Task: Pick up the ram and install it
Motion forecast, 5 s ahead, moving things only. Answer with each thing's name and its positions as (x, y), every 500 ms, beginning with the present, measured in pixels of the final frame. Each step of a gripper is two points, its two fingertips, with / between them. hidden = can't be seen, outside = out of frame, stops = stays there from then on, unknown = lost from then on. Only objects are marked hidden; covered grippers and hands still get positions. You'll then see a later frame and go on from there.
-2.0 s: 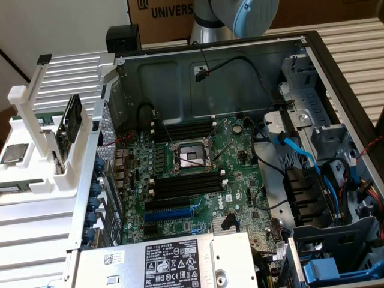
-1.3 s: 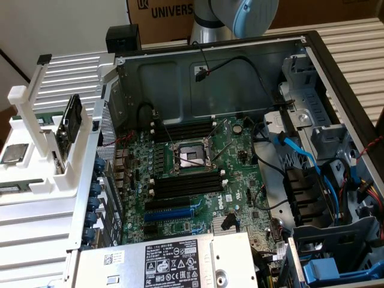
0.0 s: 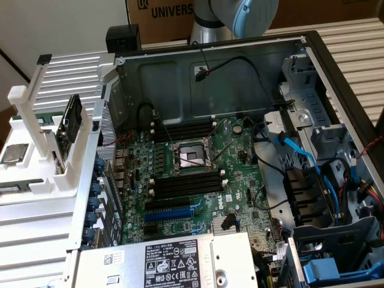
black robot gripper: outside outside outside outside outside outside outside (5, 143)/(1, 153) (7, 148)/(1, 159) (6, 153)/(1, 163) (4, 157)/(0, 167)

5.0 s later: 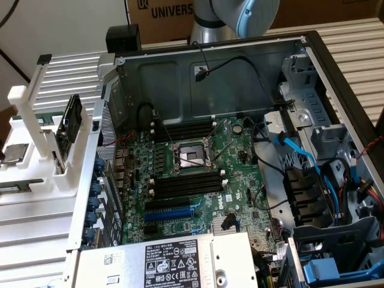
black robot gripper: (4, 157)/(0, 167) (7, 160)/(2, 170) (10, 162)/(4, 173) (12, 164)/(6, 174) (14, 165)/(9, 176) (17, 167)/(12, 178) (20, 171)/(16, 182) (22, 173)/(17, 184) (23, 175)/(19, 186) (25, 176)/(21, 188) (27, 178)/(23, 190)

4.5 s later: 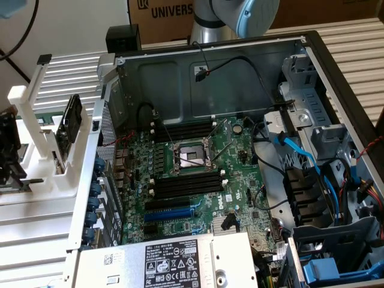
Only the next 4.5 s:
green RAM stick: (17, 187) (17, 187) (17, 187) (17, 187) (16, 186) (16, 184) (14, 179) (11, 170) (7, 160) (4, 153)
black robot gripper: (25, 176)/(21, 188) (27, 178)/(23, 190) (28, 180)/(25, 190) (28, 182)/(26, 189) (28, 183)/(26, 188) (26, 181)/(25, 185) (23, 176)/(22, 180) (18, 166)/(16, 171) (12, 156)/(10, 161) (8, 148)/(5, 153)

